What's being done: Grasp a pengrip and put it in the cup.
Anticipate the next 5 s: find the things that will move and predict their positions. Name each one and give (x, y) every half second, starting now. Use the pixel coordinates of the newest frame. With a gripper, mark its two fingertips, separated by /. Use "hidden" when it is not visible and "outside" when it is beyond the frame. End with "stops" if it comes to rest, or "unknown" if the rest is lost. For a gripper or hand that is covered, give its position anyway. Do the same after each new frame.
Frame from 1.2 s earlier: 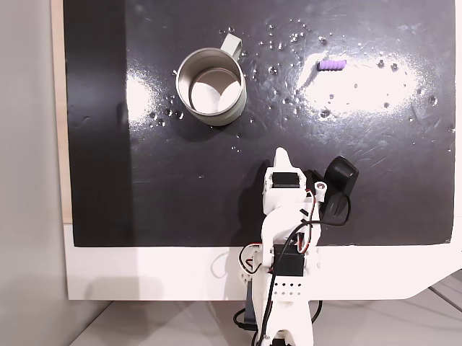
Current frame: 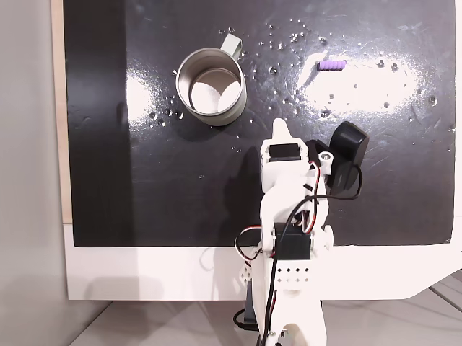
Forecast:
gripper: (278, 126)/(278, 126) (290, 97)/(290, 97) (297, 70)/(297, 70) (311, 66)/(311, 66) (318, 52)/(318, 52) (337, 46)/(337, 46) (341, 70)/(348, 44) (322, 77)/(323, 63) (334, 82)/(334, 81) (333, 55)/(333, 55) (274, 71)/(274, 70)

